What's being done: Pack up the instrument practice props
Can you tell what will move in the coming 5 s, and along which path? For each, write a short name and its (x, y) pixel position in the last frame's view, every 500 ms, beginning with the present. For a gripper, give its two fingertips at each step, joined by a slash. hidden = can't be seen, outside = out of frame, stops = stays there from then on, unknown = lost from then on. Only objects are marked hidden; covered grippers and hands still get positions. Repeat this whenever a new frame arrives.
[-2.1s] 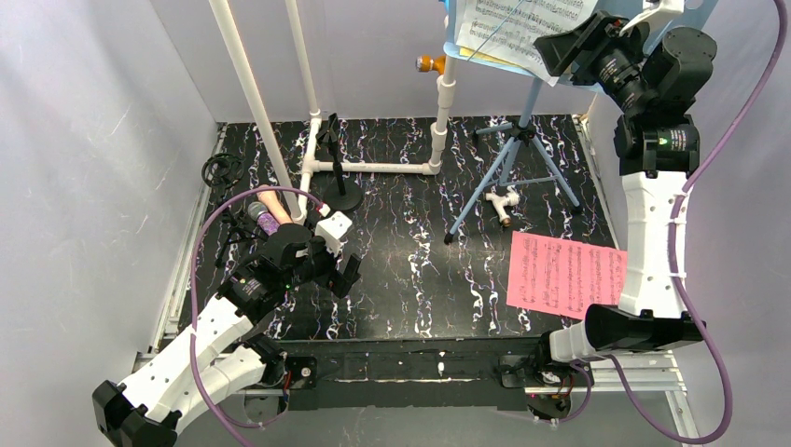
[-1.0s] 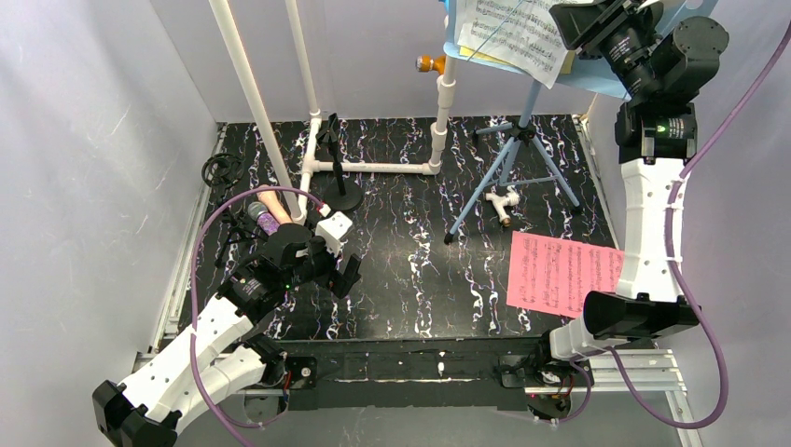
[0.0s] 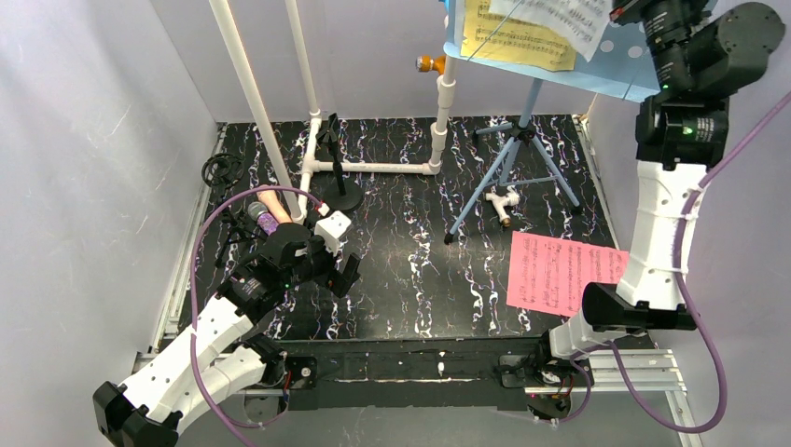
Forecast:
white sheet music: (556, 9) (547, 29) (524, 69) (499, 153) (536, 230) (558, 274) (559, 274) (557, 267) (561, 284) (565, 272) (567, 264)
robot's right gripper: outside outside (556, 68)/(556, 68) (527, 165)/(527, 165) (551, 234)/(551, 234) (567, 272)/(567, 272) (562, 252)/(562, 252) (568, 265)/(568, 265) (571, 269)/(571, 269) (574, 237)/(574, 237) (580, 246)/(580, 246)

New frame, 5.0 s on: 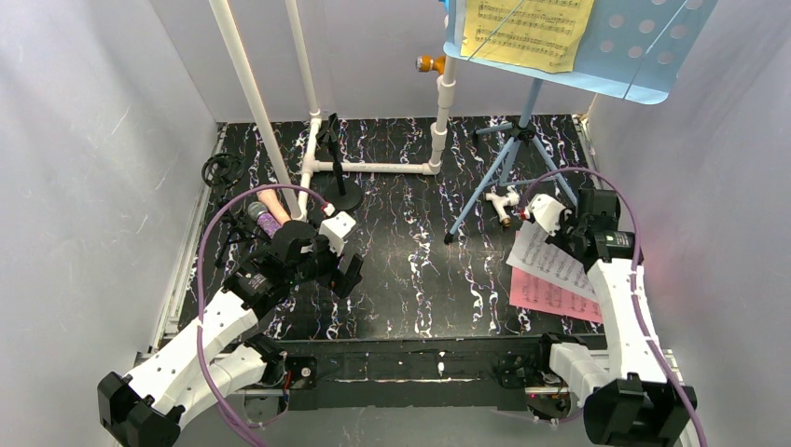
robot's right gripper: (579, 244)/(579, 244) (576, 245)/(577, 245) (573, 252)/(573, 252) (582, 254)/(582, 254) (574, 257)/(574, 257) (573, 255)/(586, 232) (544, 243)/(564, 214) (516, 198)/(539, 163) (527, 108)/(559, 79) (552, 50)/(592, 35) (553, 26)/(592, 19)

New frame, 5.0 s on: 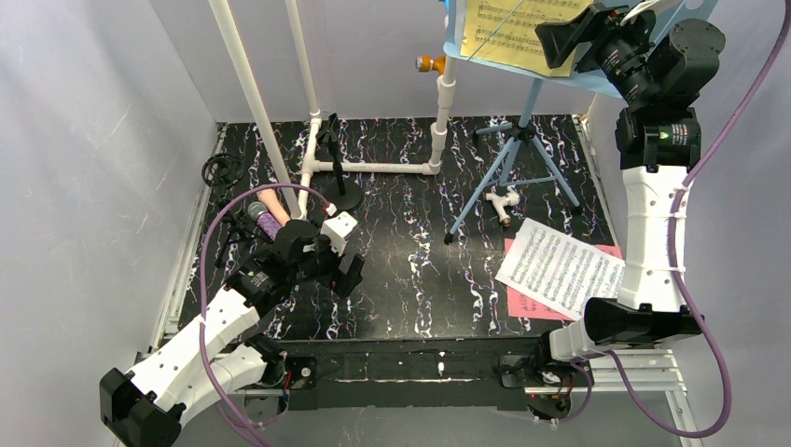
yellow sheet music: (524, 27) (522, 27) (523, 27) (525, 27) (525, 27) (523, 27) (522, 27) (527, 22) (554, 4) (616, 6) (575, 84)
robot's right gripper: (538, 24)/(577, 19) (536, 22)/(571, 16) (553, 9)/(584, 10) (559, 12)/(594, 13) (558, 15)/(593, 17) (556, 19)/(565, 19) (555, 19)/(565, 19) (560, 16)/(560, 16) outside outside outside

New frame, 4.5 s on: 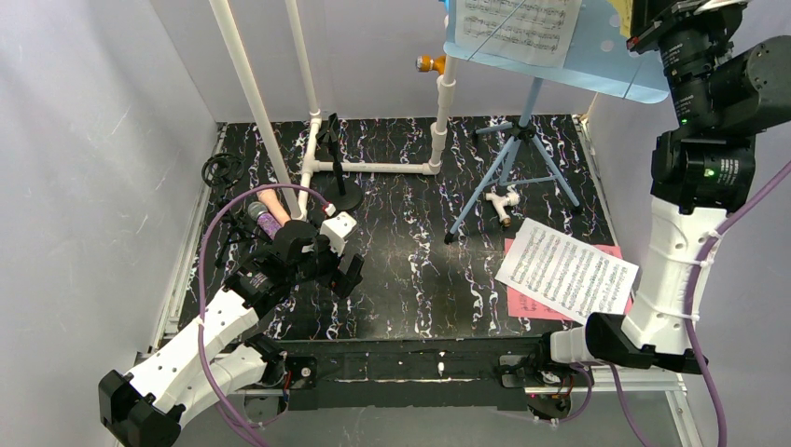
yellow sheet music: (618, 2) (577, 80) (537, 158) (522, 210) (541, 243) (560, 258) (557, 259) (573, 279) (569, 277) stops
robot's right gripper: outside outside (607, 33)/(607, 33) (575, 104)/(575, 104) (552, 168)/(552, 168) (561, 216)/(561, 216) (577, 252)/(577, 252) (592, 262)/(592, 262) (609, 275)/(609, 275) (604, 263)/(604, 263) (598, 266)/(598, 266)

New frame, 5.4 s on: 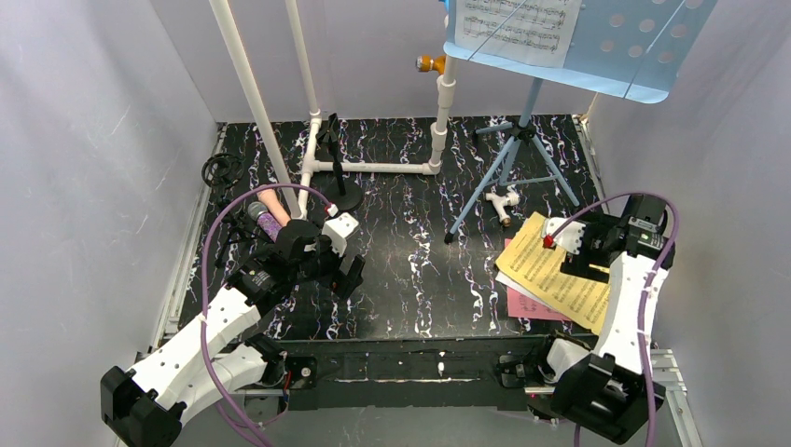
robot's right gripper: (585, 268)/(595, 232) (545, 228)/(565, 187) (508, 153)/(533, 118) (498, 99)/(535, 73) (516, 75)/(561, 55) (526, 53)/(574, 43) (542, 30)/(584, 34) (544, 23)/(582, 31) (543, 17)/(581, 26) (546, 9)/(584, 18) (539, 7)/(577, 14)

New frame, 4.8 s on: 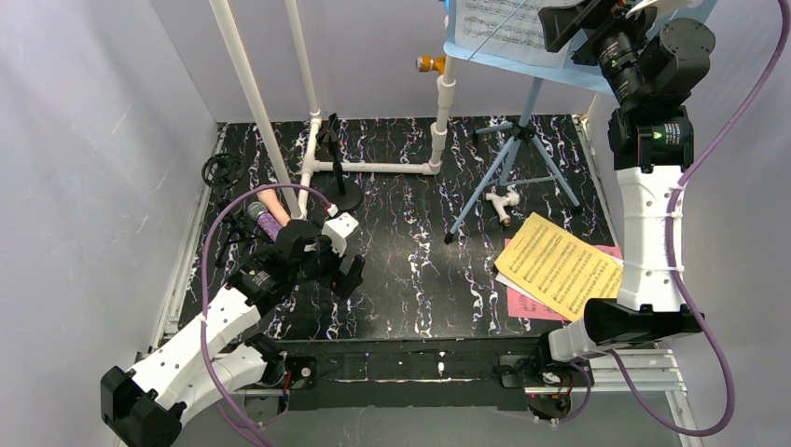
white sheet music: (515, 23) (511, 22) (512, 22) (513, 22) (513, 22) (514, 22) (514, 22) (516, 21) (507, 22) (535, 13) (568, 2)
robot's right gripper: (545, 8)/(583, 16) (537, 7)/(574, 14) (531, 9)/(572, 12) outside outside outside outside outside outside outside outside

